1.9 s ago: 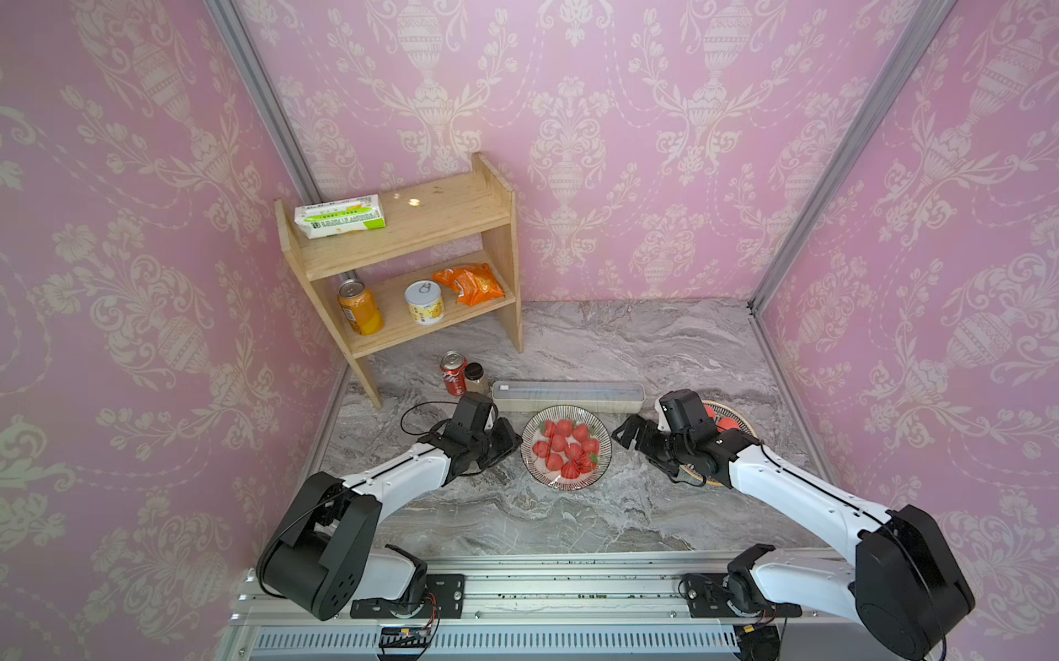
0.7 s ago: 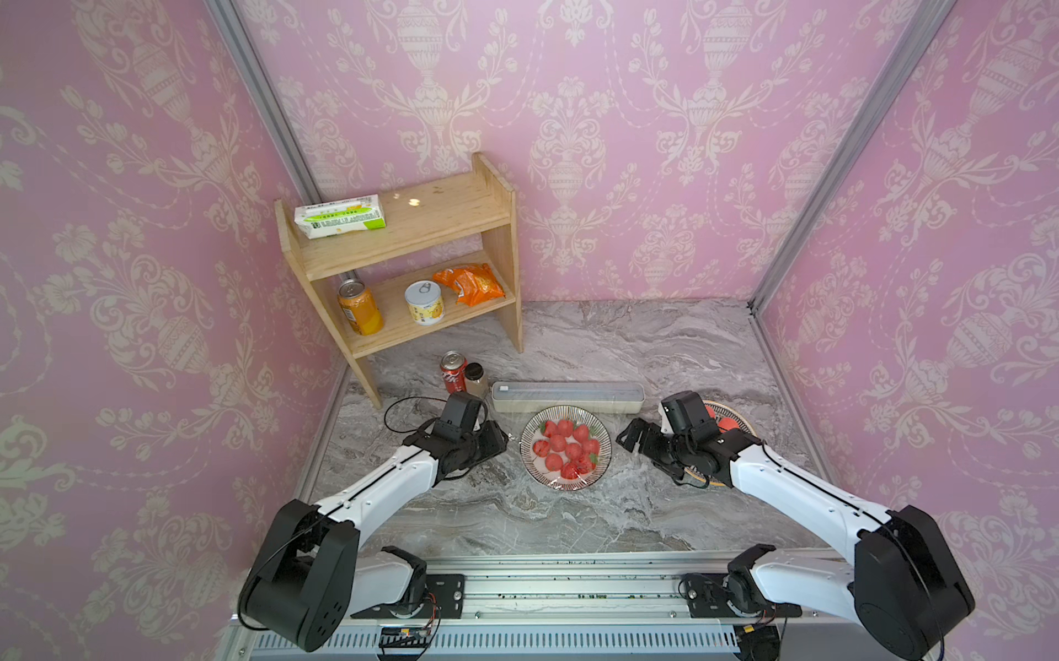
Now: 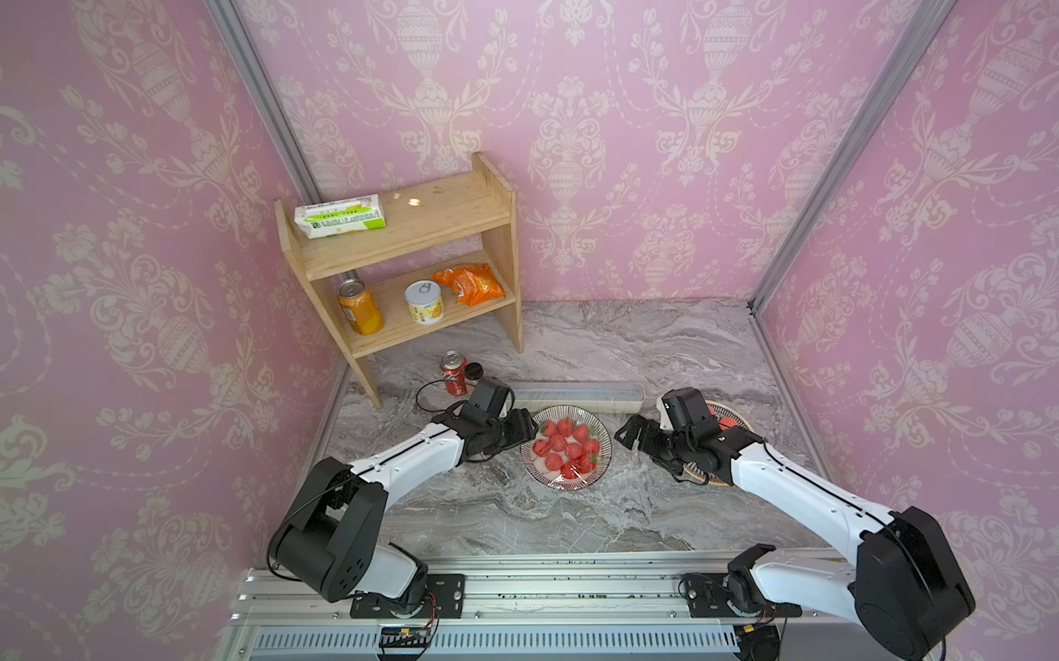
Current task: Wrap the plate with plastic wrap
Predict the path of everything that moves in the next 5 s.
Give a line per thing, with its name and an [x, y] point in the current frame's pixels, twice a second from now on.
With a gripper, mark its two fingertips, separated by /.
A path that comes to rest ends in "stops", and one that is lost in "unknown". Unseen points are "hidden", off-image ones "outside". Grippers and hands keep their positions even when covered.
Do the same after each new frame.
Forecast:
small white slide cutter: hidden hidden hidden [503, 388] [503, 388] [503, 388] [503, 388] hidden hidden hidden [525, 390]
robot's left gripper: [514, 438]/[538, 428] [521, 437]/[543, 427] [524, 438]/[546, 427] [523, 440]/[545, 429] [482, 414]/[508, 401] [484, 404]/[498, 395] stops
robot's right gripper: [616, 436]/[649, 454] [609, 434]/[643, 452] [583, 433]/[616, 447] [571, 435]/[604, 448] [604, 416]/[641, 426] [523, 375]/[540, 373] [499, 376]/[514, 373] [497, 384]/[511, 380] [499, 385]/[513, 381] [504, 385]/[519, 380] [517, 386]/[532, 380]

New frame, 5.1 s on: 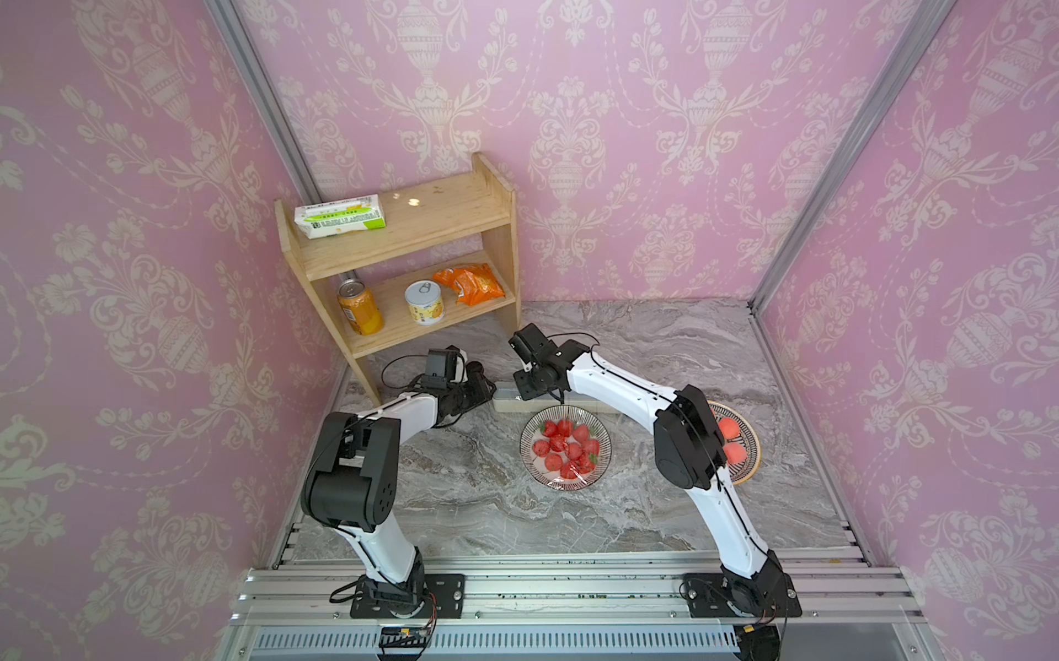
small white slide cutter: [525, 390] [569, 390] [582, 390] [584, 390] [584, 390] [590, 390] [605, 390] [627, 390] hidden hidden hidden
robot's left gripper: [481, 396]/[494, 389] [480, 396]/[494, 389] [479, 396]/[493, 389] [479, 396]/[493, 389] [479, 396]/[493, 389] [479, 396]/[493, 389] [479, 396]/[493, 389] [479, 396]/[493, 389] [474, 400]/[493, 390] [470, 415]/[495, 400] [500, 415]/[523, 399]
robot's right gripper: [523, 387]/[538, 381] [567, 391]/[584, 385] [579, 387]/[601, 380] [583, 383]/[606, 376] [574, 382]/[600, 374] [577, 383]/[602, 375] [595, 384]/[622, 376] [622, 385]/[651, 379] [632, 384]/[667, 379] [617, 405]/[654, 412] [593, 399]/[622, 413]

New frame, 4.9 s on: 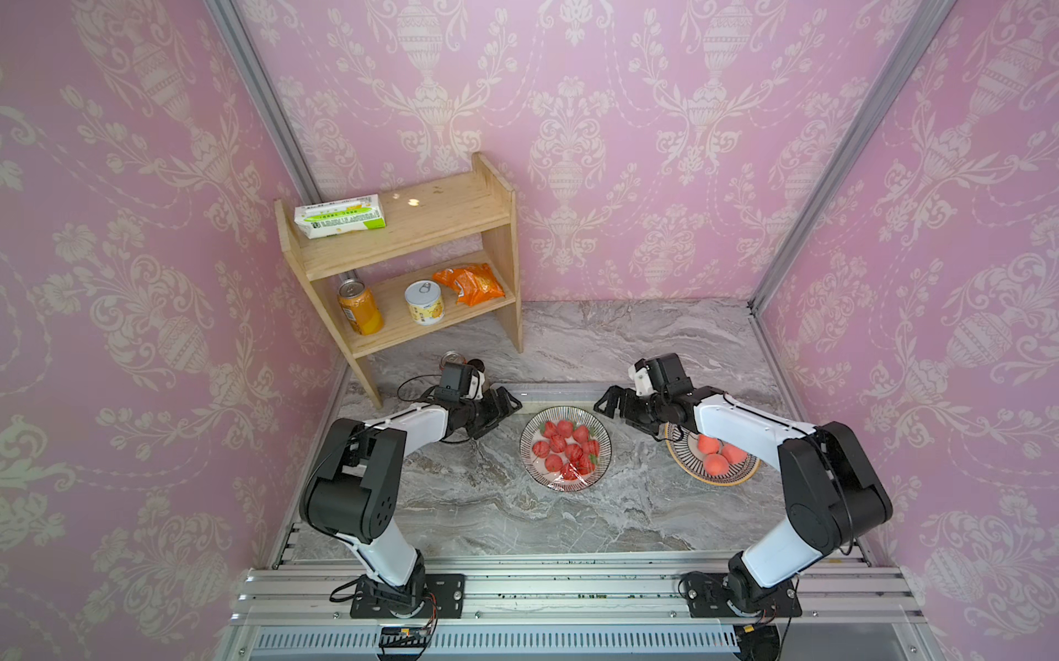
robot's left gripper: [498, 423]/[520, 406] [505, 398]/[526, 382] [491, 387]/[516, 374] [520, 410]/[545, 401] [524, 415]/[549, 406] [528, 435]/[551, 424] [528, 434]/[550, 422] [500, 438]/[522, 423] [498, 468]/[519, 450] stops
robot's right gripper: [596, 407]/[626, 420] [593, 377]/[621, 391] [610, 379]/[642, 386] [578, 406]/[606, 411] [570, 407]/[598, 413] [567, 421]/[594, 430] [567, 433]/[594, 448] [558, 400]/[586, 404] [525, 401]/[547, 398] [525, 412]/[547, 408] [532, 420]/[554, 417]

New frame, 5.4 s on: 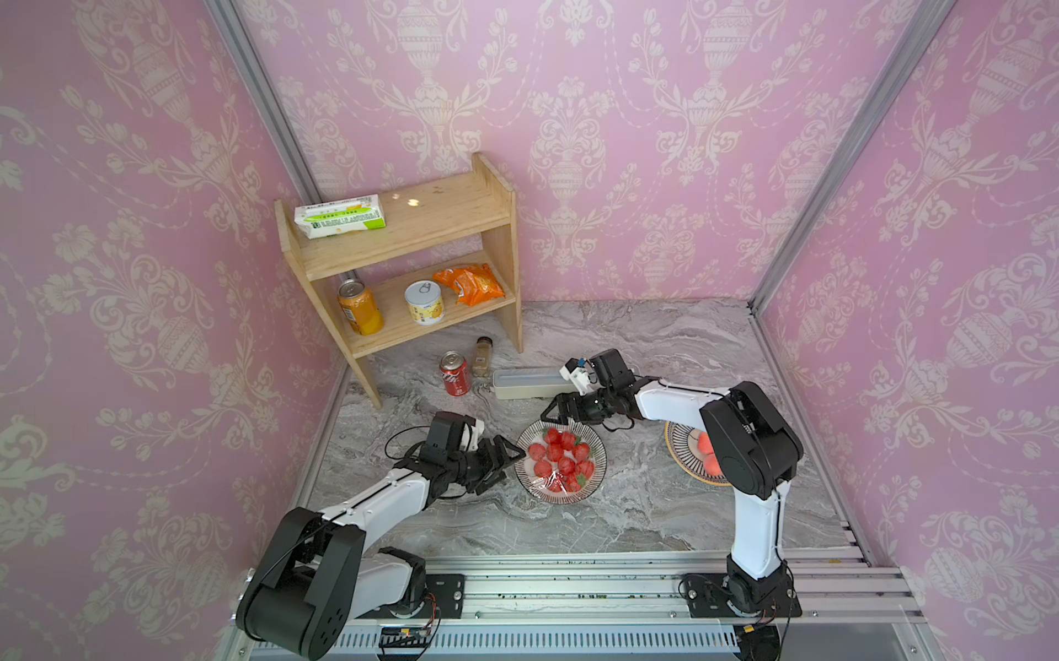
plate of strawberries with plastic wrap: [561, 459] [561, 459] [560, 459] [556, 459] [554, 459] [529, 461] [487, 462] [467, 463] stops
robot's left gripper: [506, 474]/[525, 455] [516, 474]/[535, 455] [522, 469]/[539, 451] [520, 466]/[538, 448] [483, 428]/[507, 413] [469, 406]/[499, 396] [454, 403]/[486, 394] [468, 401]/[496, 394] [565, 420]/[590, 419] [645, 424]/[668, 423] [664, 435]/[677, 435]
robot's right gripper: [542, 416]/[565, 417] [587, 431]/[617, 438] [570, 452]/[601, 468] [559, 450]/[589, 470] [575, 438]/[604, 453] [536, 456]/[566, 464] [478, 456]/[509, 460] [543, 417]/[576, 422] [686, 392]/[722, 411] [716, 402]/[755, 425] [717, 406]/[757, 429]

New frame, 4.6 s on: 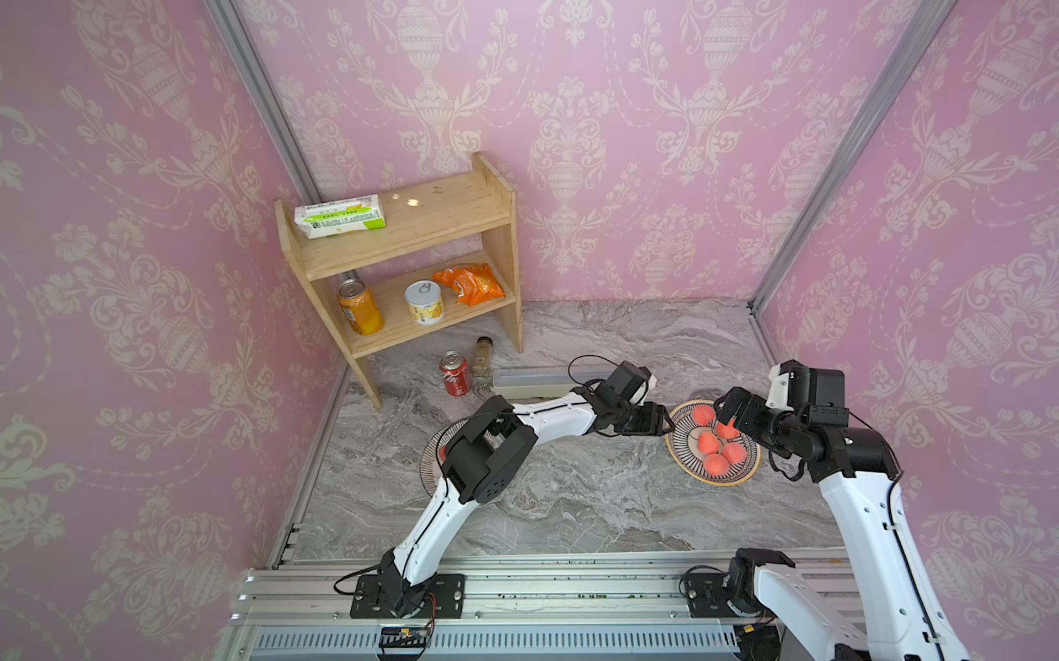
striped plate of peaches: [713, 443] [713, 443] [712, 448] [644, 444] [599, 456] [591, 459] stops
long plastic wrap dispenser: [564, 382] [564, 382] [564, 382] [564, 382] [564, 382] [564, 382] [566, 382] [568, 383] [573, 390] [581, 404] [581, 405]
small white slide cutter: hidden hidden [630, 370] [630, 370] [630, 370] [630, 370] [632, 370] [635, 374] [641, 384] [648, 399] [648, 400]
robot's left gripper: [651, 428]/[673, 428] [667, 433]/[677, 433] [668, 433]/[669, 433] [610, 434]/[612, 434] [551, 453]/[554, 453] [507, 405]/[537, 400] [479, 386]/[514, 380] [496, 378]/[526, 369] [500, 385]/[528, 375] [505, 396]/[535, 386] [509, 372]/[533, 364]
robot's right gripper: [716, 403]/[756, 426] [717, 407]/[757, 430] [716, 410]/[757, 432] [715, 410]/[755, 433] [706, 412]/[744, 434] [675, 403]/[707, 423] [631, 370]/[659, 386] [615, 361]/[639, 377] [621, 373]/[645, 390] [630, 389]/[658, 407] [645, 387]/[676, 404]

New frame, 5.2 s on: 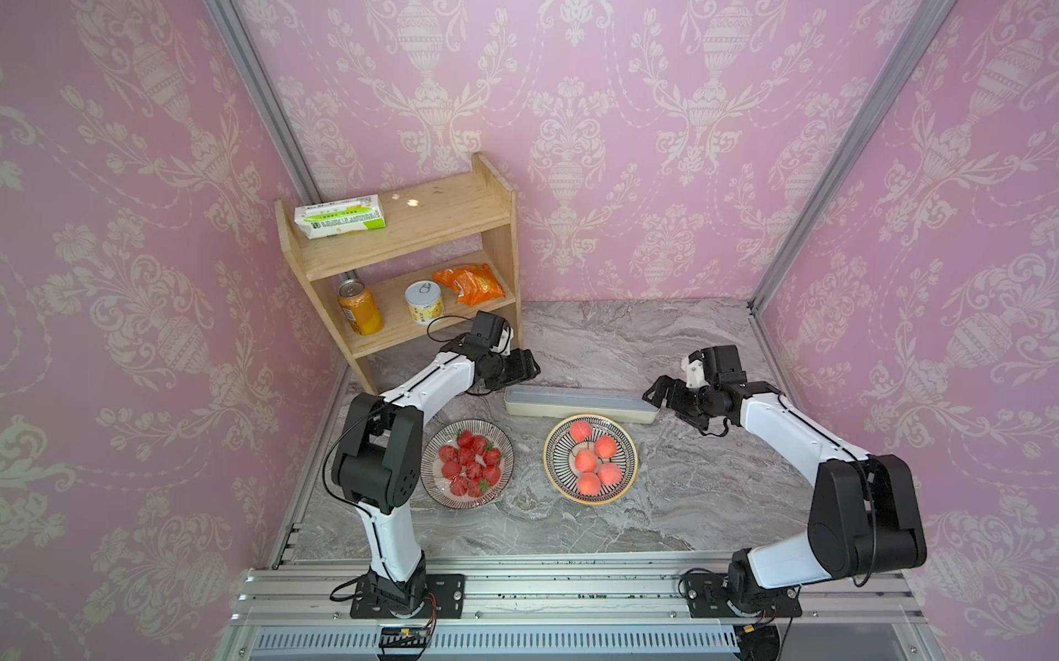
robot's left gripper: [515, 379]/[539, 371] [519, 384]/[542, 377] [528, 387]/[548, 381] [548, 386]/[568, 380] [510, 359]/[531, 370] [521, 377]/[532, 390] [530, 379]/[539, 391] [533, 381]/[541, 391] [535, 384]/[541, 391] stops
robot's right gripper: [644, 396]/[675, 413] [644, 398]/[676, 415] [645, 399]/[676, 415] [644, 399]/[675, 416] [650, 395]/[683, 408] [652, 398]/[685, 410] [652, 401]/[685, 413] [652, 401]/[685, 414] [652, 401]/[685, 414] [652, 401]/[686, 414] [633, 391]/[664, 384]

